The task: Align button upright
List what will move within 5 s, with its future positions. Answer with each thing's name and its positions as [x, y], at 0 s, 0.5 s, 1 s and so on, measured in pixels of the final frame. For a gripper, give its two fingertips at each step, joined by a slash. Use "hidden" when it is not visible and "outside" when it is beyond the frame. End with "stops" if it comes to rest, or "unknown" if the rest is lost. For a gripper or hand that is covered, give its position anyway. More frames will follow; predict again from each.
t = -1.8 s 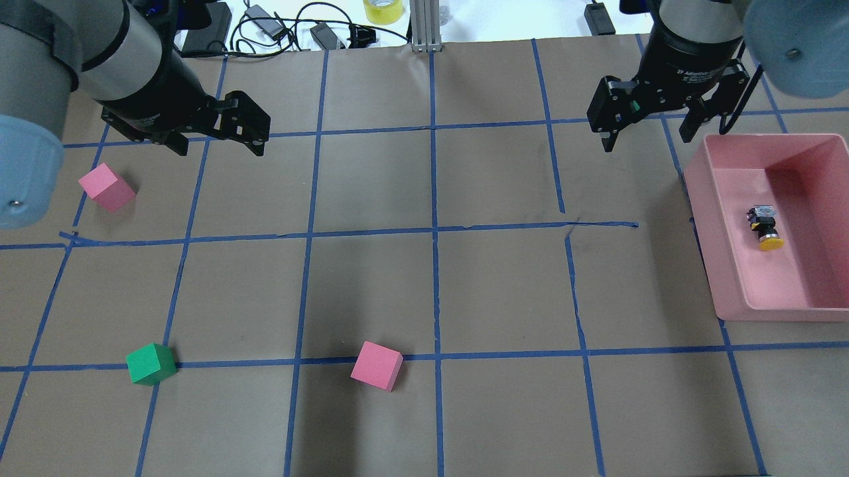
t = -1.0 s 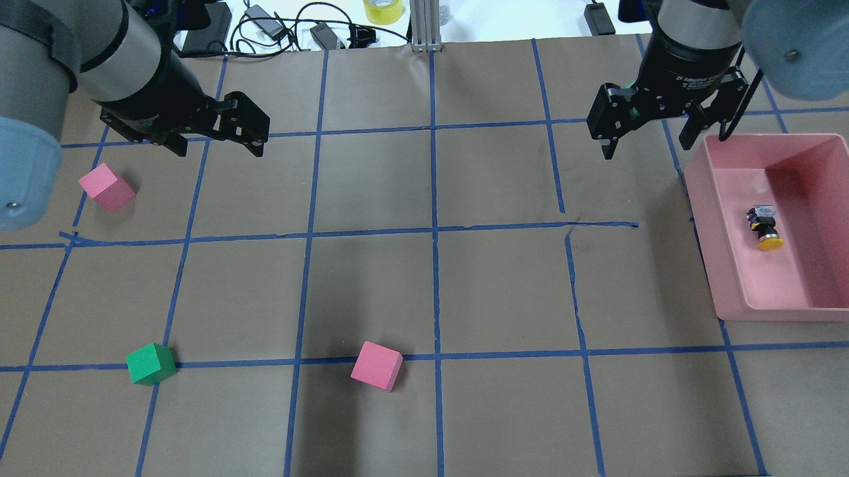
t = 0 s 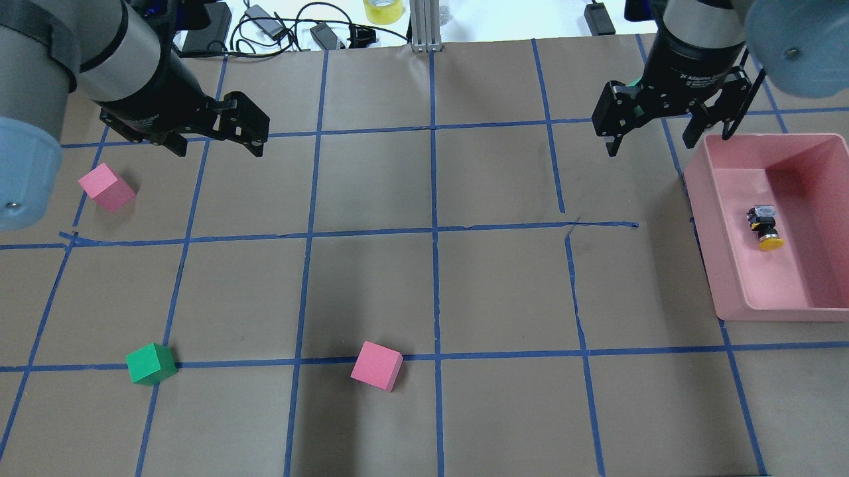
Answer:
black push button with yellow cap: [764, 227] [764, 227] [764, 227] [764, 227] [764, 227] [764, 227] [764, 227] [764, 227] [764, 227] [769, 225] [790, 205]
robot's right gripper: [613, 150]/[684, 143] [675, 135]/[747, 135] [733, 144]/[802, 145] [761, 162]/[826, 164] [765, 171]/[827, 172] [765, 184]/[825, 185] [760, 215]/[816, 220] [750, 228]/[803, 233] [746, 233]/[797, 238] [759, 239]/[783, 241] [778, 223]/[804, 226]

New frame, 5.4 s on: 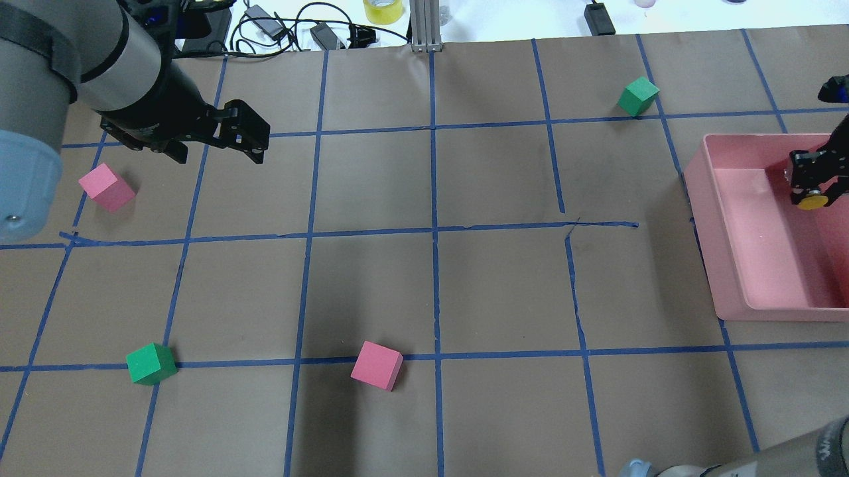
black push button with yellow cap: [808, 184] [753, 126] [630, 119] [530, 138] [460, 160] [425, 180] [418, 187] [419, 190] stops
robot's right gripper: [797, 198]/[824, 199] [742, 135]/[769, 132] [616, 133]/[641, 130] [515, 151]/[538, 149] [449, 172]/[471, 172] [415, 192]/[436, 193] [411, 196]/[431, 198] [413, 200]/[434, 202] [404, 186]/[446, 189] [450, 166]/[503, 169] [525, 158]/[589, 157]

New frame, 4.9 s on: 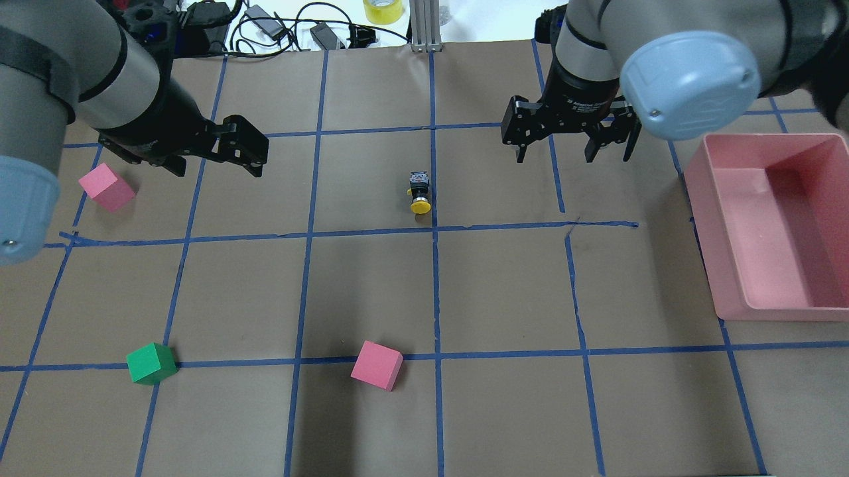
robot's left gripper: [186, 170]/[257, 170] [186, 170]/[257, 170] [186, 170]/[257, 170] [186, 174]/[256, 174] [186, 186]/[257, 185] [186, 187]/[257, 186] [186, 187]/[257, 186] [191, 190]/[261, 190] [212, 205]/[279, 204] [227, 174]/[292, 176] [252, 152]/[315, 155]
robot's right gripper: [520, 158]/[583, 158] [546, 172]/[617, 171] [556, 175]/[627, 173] [557, 169]/[628, 169] [562, 169]/[634, 168] [562, 169]/[635, 168] [562, 169]/[634, 168] [562, 169]/[634, 167] [562, 172]/[634, 169] [565, 176]/[636, 170] [573, 175]/[644, 167]

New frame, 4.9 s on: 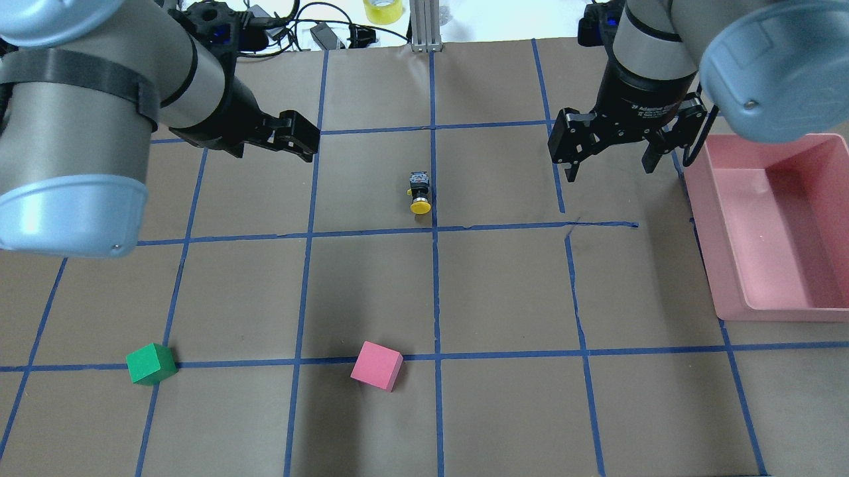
robot's left gripper: [244, 151]/[308, 154] [319, 174]/[379, 173] [374, 197]/[427, 192] [404, 209]/[450, 205] [413, 217]/[457, 216] [415, 222]/[457, 222] [415, 225]/[456, 226] [413, 227]/[453, 228] [410, 212]/[450, 214] [401, 200]/[441, 201] [404, 198]/[435, 198]

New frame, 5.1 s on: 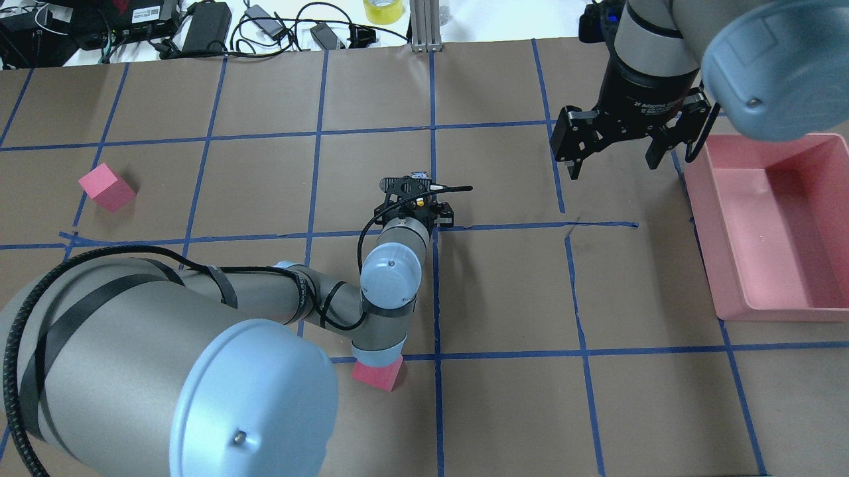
black push button with yellow cap: [419, 193] [419, 187] hidden [432, 207] [435, 219] stops
robot's left gripper: [406, 197]/[433, 198] [411, 188]/[430, 189] [405, 175]/[425, 173] [425, 209]/[443, 199] [427, 221]/[443, 207] [427, 226]/[442, 212] [427, 229]/[442, 216] [417, 226]/[448, 198] [384, 193]/[429, 160] [299, 186]/[367, 171] [232, 187]/[310, 187]

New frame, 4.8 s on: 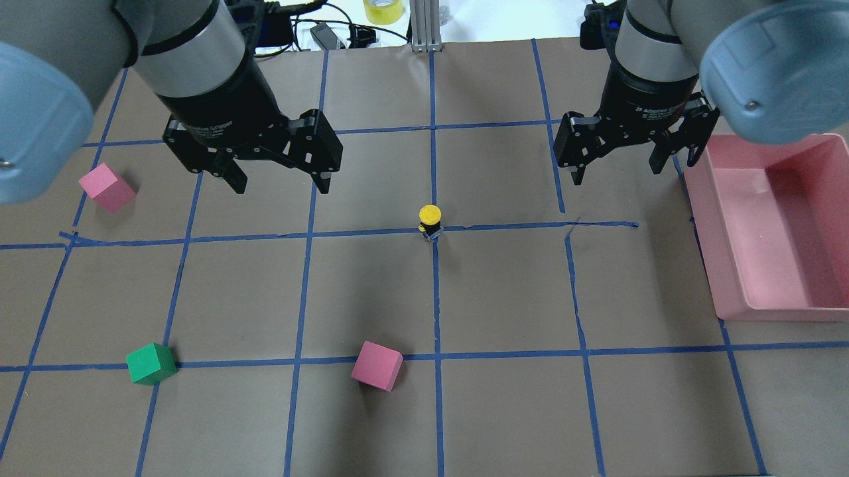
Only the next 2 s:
robot's left gripper: [248, 188]/[324, 186] [212, 184]/[288, 182] [191, 164]/[263, 163] [194, 171]/[265, 171] [193, 171]/[264, 170]

